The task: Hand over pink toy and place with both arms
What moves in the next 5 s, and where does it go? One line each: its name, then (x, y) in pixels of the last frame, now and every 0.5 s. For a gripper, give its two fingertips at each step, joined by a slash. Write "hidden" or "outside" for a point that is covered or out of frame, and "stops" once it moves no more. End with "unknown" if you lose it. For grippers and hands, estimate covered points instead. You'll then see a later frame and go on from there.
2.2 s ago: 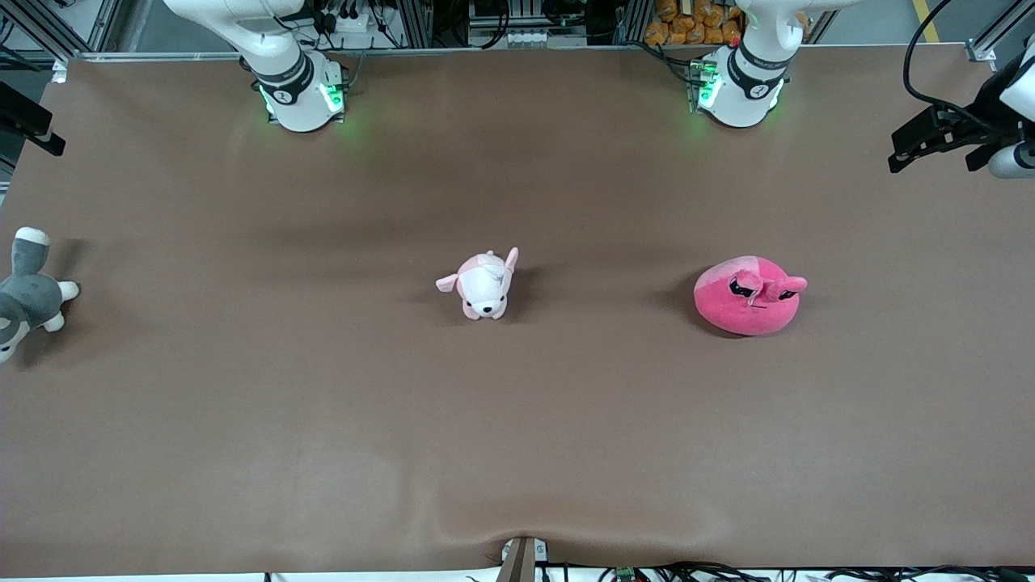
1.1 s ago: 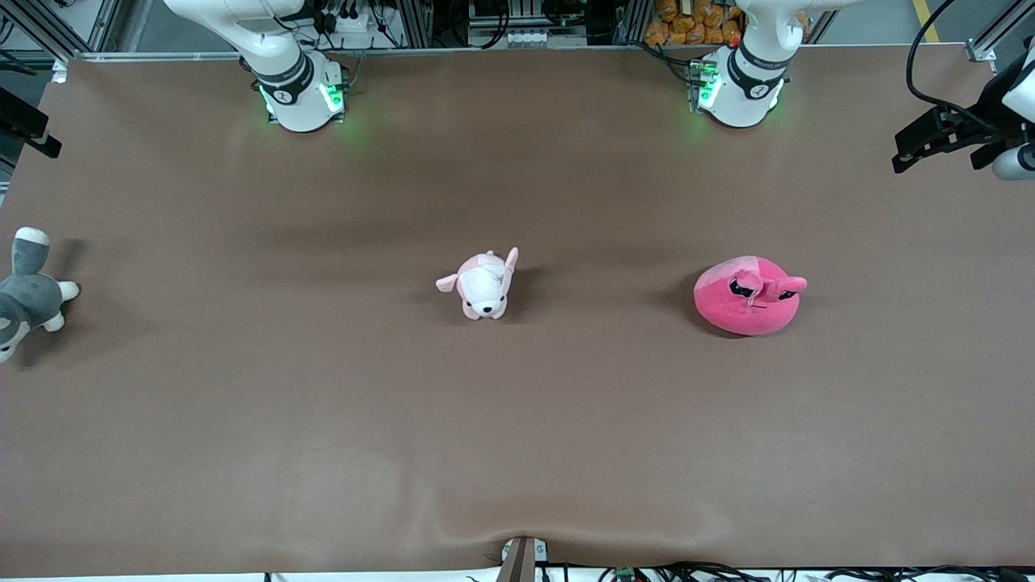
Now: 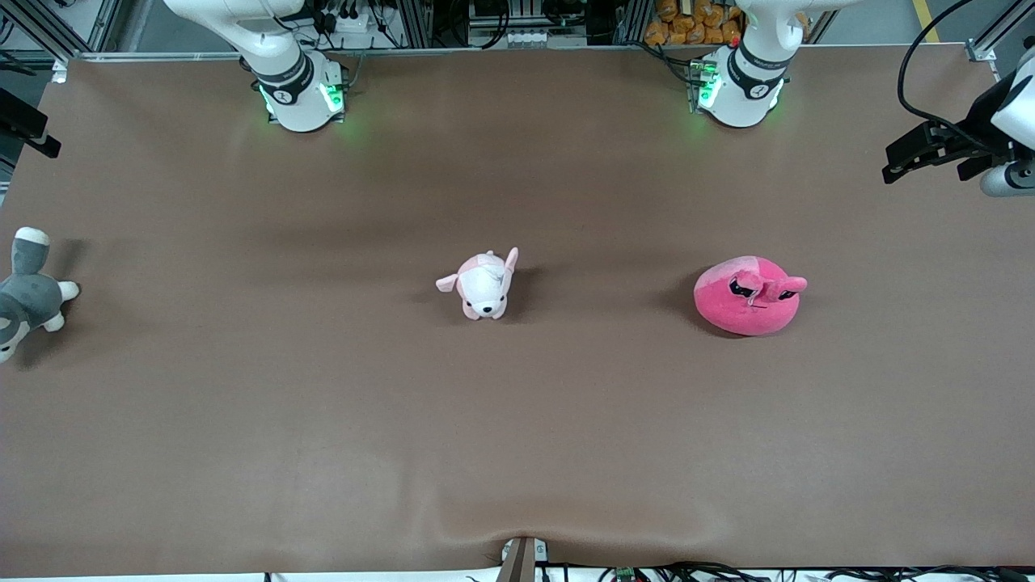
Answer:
robot's left gripper: (891, 181)/(961, 176) (920, 181)/(989, 172) (923, 178)/(991, 167) (879, 180)/(945, 172) (851, 211)/(908, 192) (839, 225)/(878, 193) (834, 262)/(840, 211) (819, 291)/(813, 241) (806, 309)/(798, 261) (780, 297)/(778, 270) (772, 284)/(772, 277)
robot's right gripper: outside/(55, 151) outside/(54, 151) outside/(54, 151) outside/(44, 156) outside/(47, 164) outside/(55, 174) outside/(40, 176) outside/(36, 178) (16, 175)/(73, 189) (87, 162)/(127, 190) (145, 153)/(177, 191)

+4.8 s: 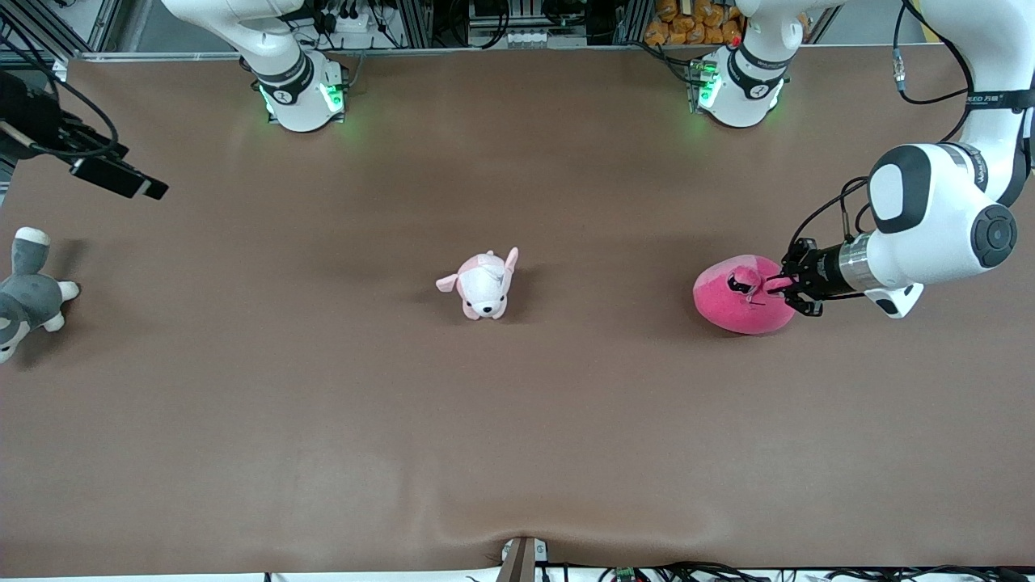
bright pink plush toy: (746, 294) (747, 288) (711, 266) (642, 241) (583, 227) (530, 218) (517, 211) (522, 217) (489, 237) (435, 263) (349, 283)
robot's left gripper: (774, 288)/(773, 278) (769, 271)/(769, 265) (740, 243)/(740, 237) (656, 217)/(656, 210) (570, 198)/(569, 191) (528, 191)/(526, 184) (510, 177)/(508, 170) (509, 178)/(508, 171) (528, 201)/(520, 165) (625, 206)/(619, 145) (751, 159)/(771, 102)
robot's right gripper: (127, 156)/(164, 191) (170, 148)/(198, 191) (240, 147)/(257, 200) (351, 148)/(357, 208) (439, 158)/(437, 217) (460, 151)/(451, 211) (483, 171)/(469, 222) (485, 198)/(481, 212) (472, 208)/(470, 215) (417, 227)/(414, 234) (320, 252)/(318, 260)

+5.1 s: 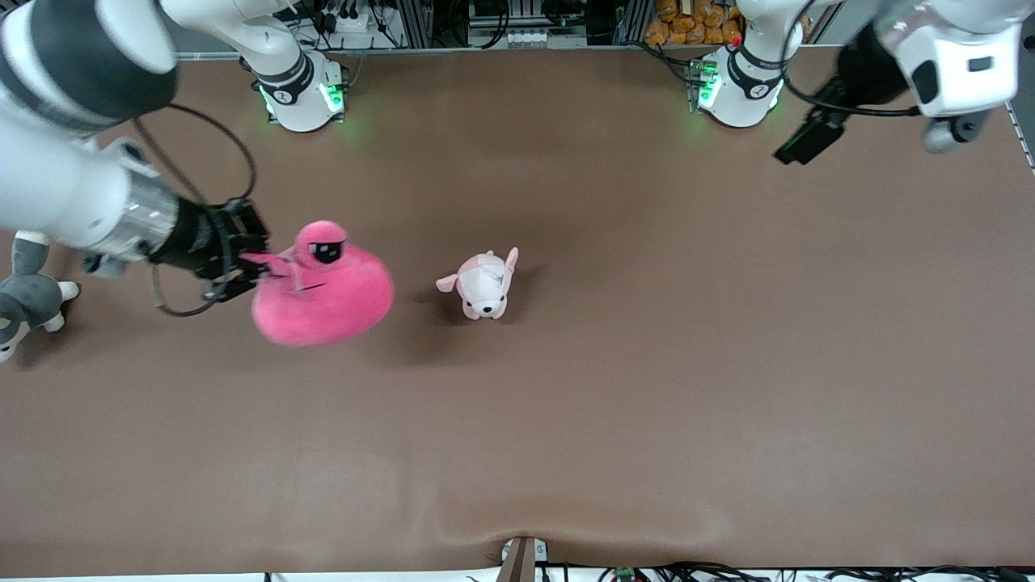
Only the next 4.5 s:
bright pink plush toy: (322, 288) (267, 297) (246, 305) (225, 312) (212, 316) stops
robot's left gripper: (783, 157)/(813, 104) (833, 150)/(901, 127) (875, 157)/(947, 144) (872, 167)/(944, 154) (876, 170)/(947, 160) (873, 171)/(944, 162) (872, 183)/(941, 176) (871, 179)/(941, 176) (879, 164)/(950, 160) (887, 152)/(959, 147)
robot's right gripper: (285, 263)/(283, 271) (224, 286)/(225, 292) (185, 287)/(186, 292) (164, 279)/(167, 309) (115, 261)/(127, 317) (88, 191)/(115, 241) (25, 140)/(91, 156) (5, 141)/(80, 145) outside/(69, 126) outside/(69, 128)

